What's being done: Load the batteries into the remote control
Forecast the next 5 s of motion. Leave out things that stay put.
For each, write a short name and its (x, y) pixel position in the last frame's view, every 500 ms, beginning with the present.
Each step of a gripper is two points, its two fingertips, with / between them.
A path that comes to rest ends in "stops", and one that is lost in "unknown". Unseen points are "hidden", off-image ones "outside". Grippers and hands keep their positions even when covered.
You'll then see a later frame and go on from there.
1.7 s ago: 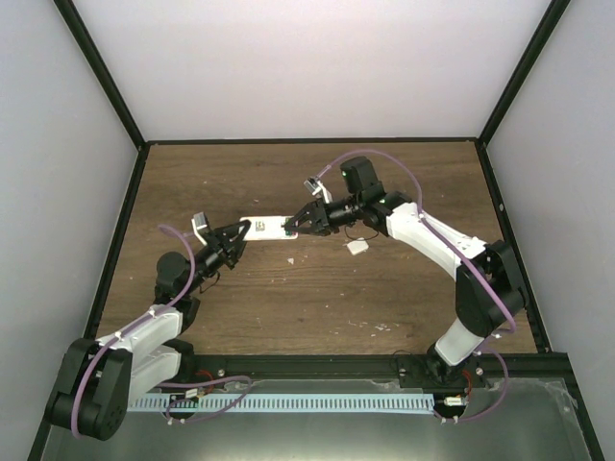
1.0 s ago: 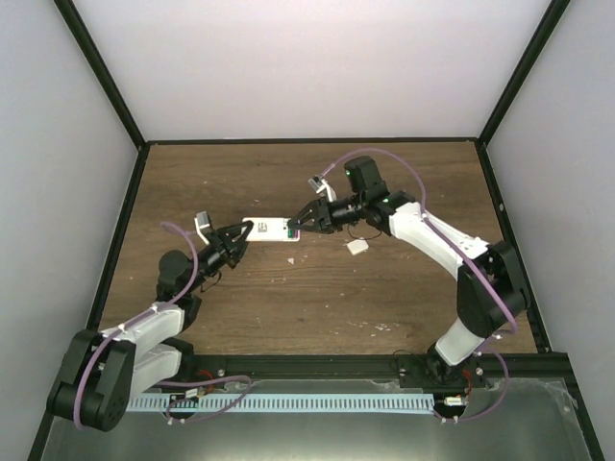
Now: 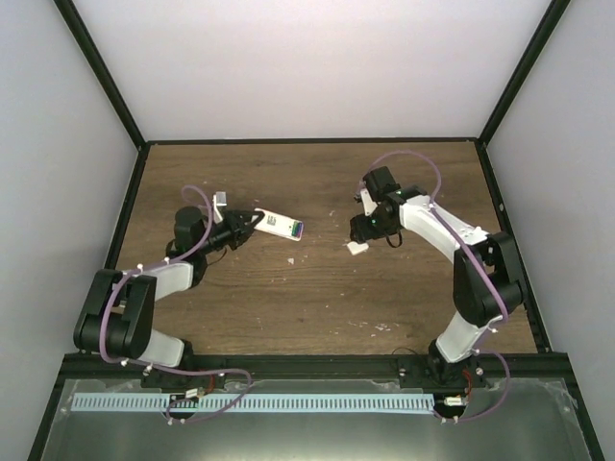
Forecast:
white remote control: (279, 224) (281, 223) (282, 227) (284, 233) (285, 234) (288, 235) (289, 240) (288, 243) stops
small white battery cover: (357, 246) (357, 246) hidden hidden hidden (335, 239) (323, 239) (308, 242) (303, 251) (301, 255) (299, 256)
robot's left gripper: (263, 216)/(264, 213) (266, 214)/(267, 212) (268, 218)/(268, 215) (270, 224)/(271, 221) (271, 225)/(272, 222) (277, 223)/(278, 221) (278, 227)/(279, 225) (279, 230)/(280, 228) stops
robot's right gripper: (354, 236)/(376, 230) (354, 244)/(376, 235) (351, 248)/(373, 238) (354, 249)/(371, 241) (355, 250)/(369, 243) (347, 246)/(359, 238) (321, 243)/(331, 233) (305, 246)/(314, 236) (301, 256)/(310, 246) (300, 257)/(308, 248) (299, 261)/(307, 252)

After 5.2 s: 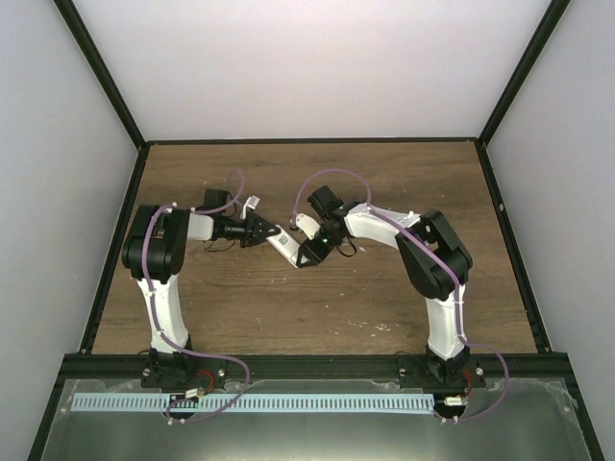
robot's right gripper: (299, 263)/(307, 254) (298, 265)/(308, 255) (296, 264)/(306, 254) (295, 266)/(306, 254) (291, 265)/(304, 250) (292, 253)/(306, 237) (300, 248)/(315, 233) (302, 254)/(317, 240) (300, 253)/(315, 240) (299, 252)/(308, 244) (296, 250)/(304, 243)

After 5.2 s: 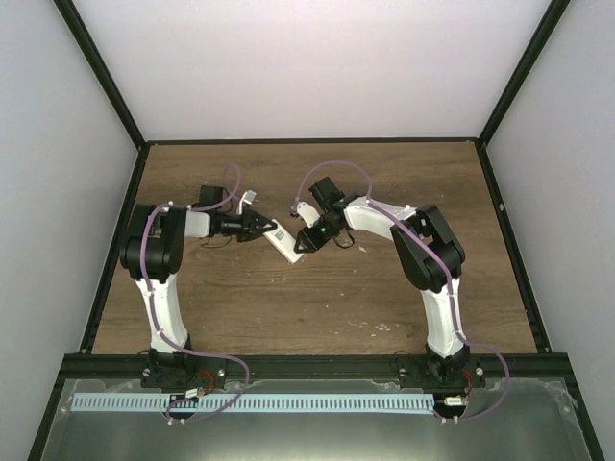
white remote control: (283, 241) (284, 240) (291, 247) (301, 249) (303, 244) (304, 245) (305, 246) (309, 245) (318, 242) (318, 239) (307, 237)
small white battery cover: (294, 253) (295, 252) (301, 259) (310, 263) (312, 259) (313, 262) (314, 263) (318, 262) (328, 258) (328, 253) (317, 248)
robot's left gripper: (275, 228)/(277, 226) (276, 227)/(278, 225) (279, 228)/(281, 226) (293, 233)/(294, 231) (294, 227)/(295, 226) (296, 227)/(296, 226) (298, 227)/(298, 227) (298, 227)/(297, 227) (287, 225)/(289, 225) (242, 200)/(251, 199) (229, 199)/(241, 196)
robot's right gripper: (296, 250)/(303, 244) (298, 245)/(299, 243) (297, 242)/(300, 238) (309, 173)/(324, 158) (311, 225)/(327, 211) (306, 237)/(314, 229) (299, 250)/(303, 246) (300, 251)/(301, 250) (301, 251)/(303, 250) (323, 237)/(327, 235) (311, 238)/(314, 234)

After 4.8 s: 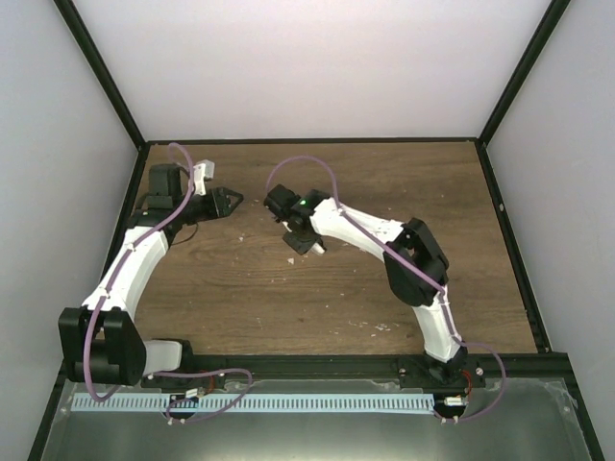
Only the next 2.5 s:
robot's left gripper: (231, 199)/(243, 197) (228, 199)/(241, 197) (230, 201)/(242, 198) (230, 190)/(245, 187) (218, 160)/(243, 159) (214, 151)/(239, 150)
robot's right gripper: (306, 239)/(309, 236) (314, 238)/(317, 234) (309, 241)/(315, 233) (299, 248)/(316, 227) (324, 192)/(357, 178) (350, 183)/(384, 180)

